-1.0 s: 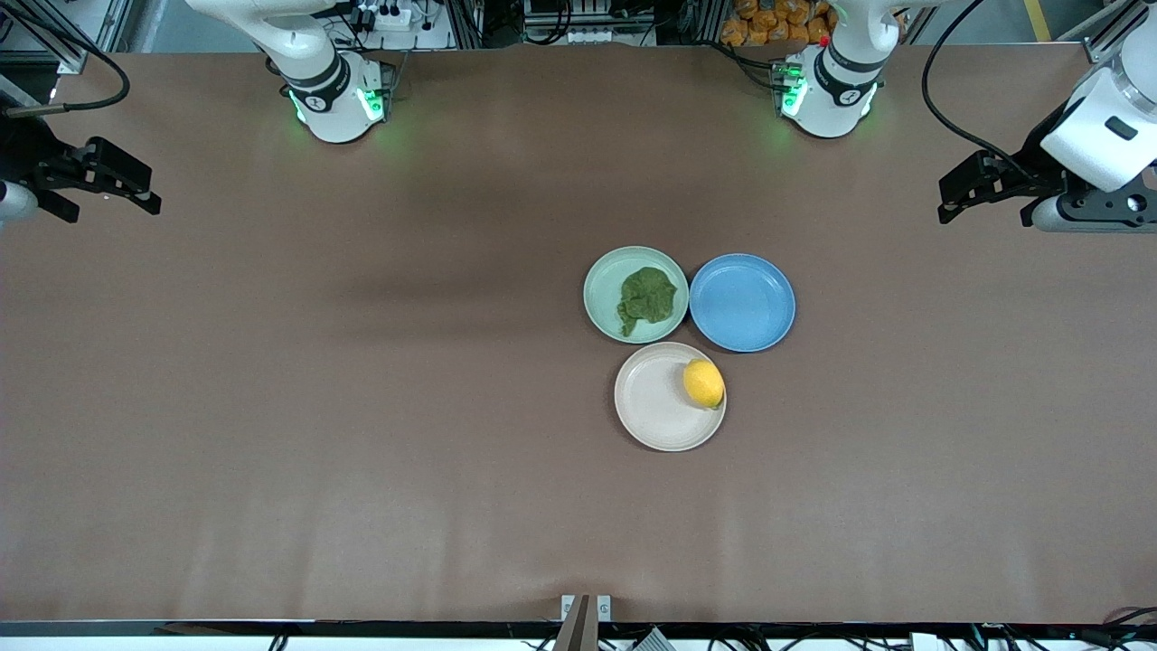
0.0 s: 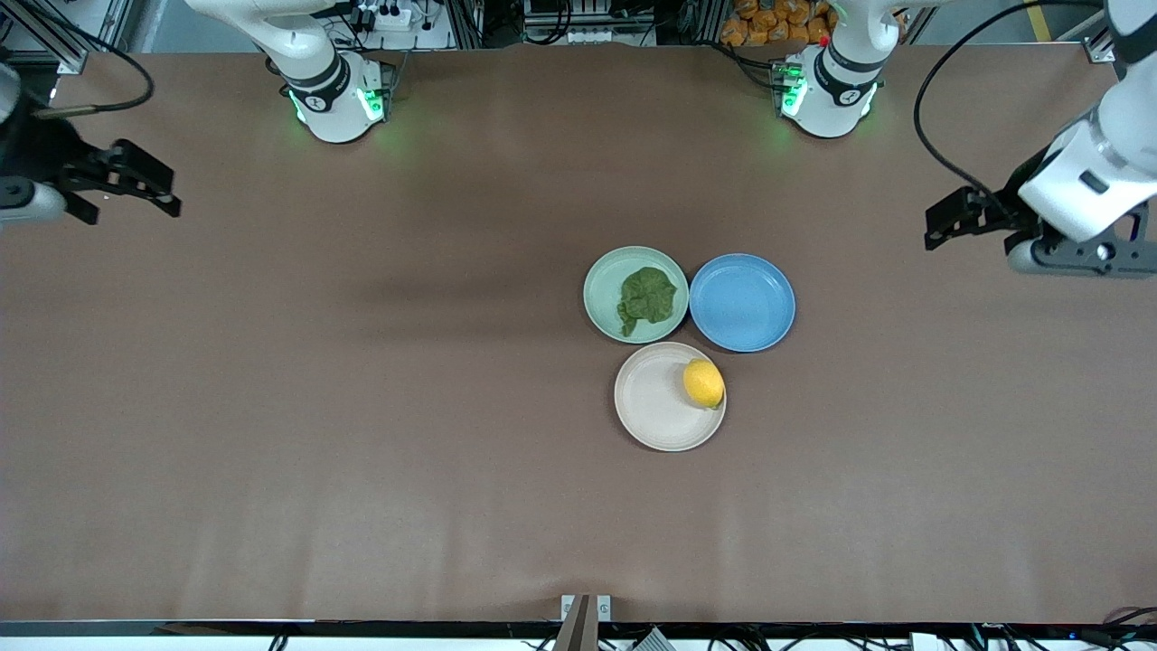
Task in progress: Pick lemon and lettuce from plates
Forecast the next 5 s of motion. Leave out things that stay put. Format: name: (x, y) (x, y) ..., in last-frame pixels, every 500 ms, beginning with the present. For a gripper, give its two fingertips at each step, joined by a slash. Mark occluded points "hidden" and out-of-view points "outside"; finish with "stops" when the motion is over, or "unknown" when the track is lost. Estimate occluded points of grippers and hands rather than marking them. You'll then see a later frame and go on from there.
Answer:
yellow lemon: (703, 383) (703, 383) (703, 383) (703, 383) (703, 383) hidden hidden hidden (703, 378) (728, 375) (777, 385)
green lettuce leaf: (645, 298) (645, 298) (645, 298) (645, 298) (645, 298) (645, 298) (645, 299) (645, 302) (623, 302) (512, 299) (355, 307)
robot's left gripper: (928, 246)/(1001, 250) (890, 300)/(957, 305) (817, 372)/(877, 367) (748, 404)/(803, 396) (700, 395)/(754, 390) (687, 389)/(739, 385) (678, 393)/(727, 389) (680, 392)/(718, 388) (686, 393)/(716, 388) (706, 393)/(736, 387) (767, 406)/(799, 400)
robot's right gripper: (103, 218)/(179, 212) (220, 245)/(290, 243) (422, 273)/(481, 285) (574, 279)/(621, 296) (610, 269)/(653, 283) (615, 294)/(654, 302) (614, 306)/(652, 311) (628, 313)/(640, 315) (626, 316)/(628, 316) (545, 308)/(547, 308) (338, 317)/(340, 317)

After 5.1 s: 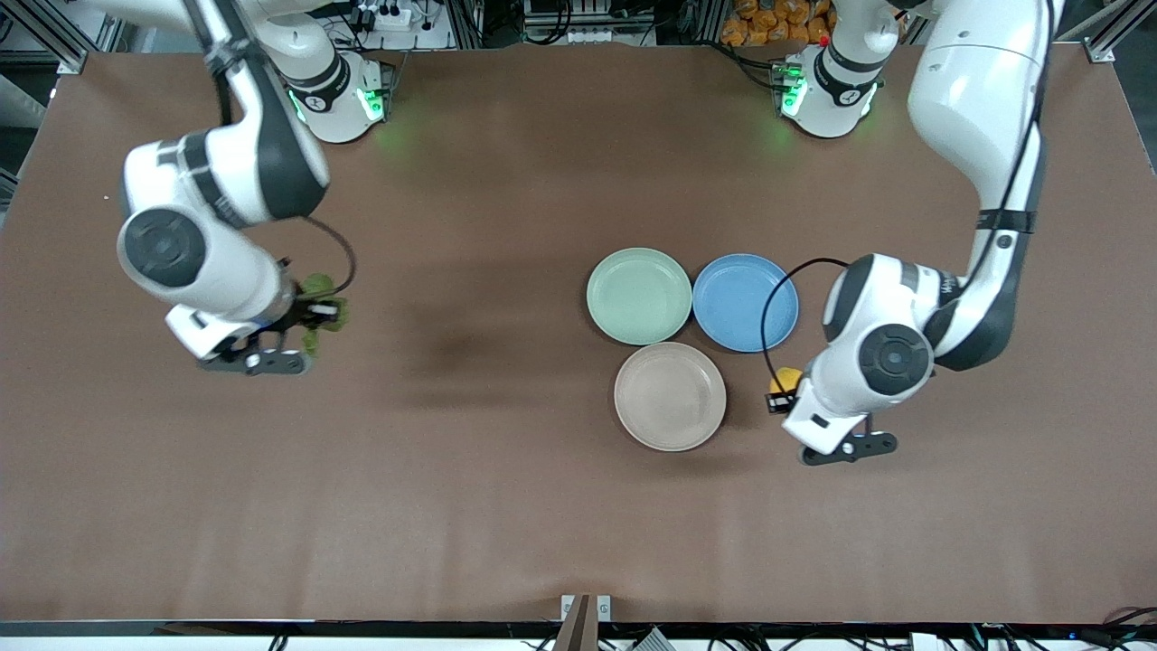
yellow lemon: (790, 389) (843, 400) (856, 411) (857, 417) (841, 427) stops
green lettuce leaf: (318, 309) (292, 346) (310, 357) stops
robot's left gripper: (779, 408)/(811, 402) (834, 416)/(866, 412) (845, 427)/(876, 423) (853, 427)/(895, 426) (843, 413)/(895, 412) (869, 352)/(926, 349) (890, 318)/(947, 312) (906, 332)/(967, 326) (918, 287)/(988, 288) (941, 281)/(1015, 281) (951, 265)/(1028, 264)
robot's right gripper: (313, 321)/(314, 321) (281, 358)/(284, 358) (260, 369)/(294, 375) (212, 353)/(268, 363) (175, 336)/(238, 344) (129, 304)/(197, 306) (94, 268)/(166, 270) (78, 250)/(152, 249) (69, 244)/(144, 243) stops

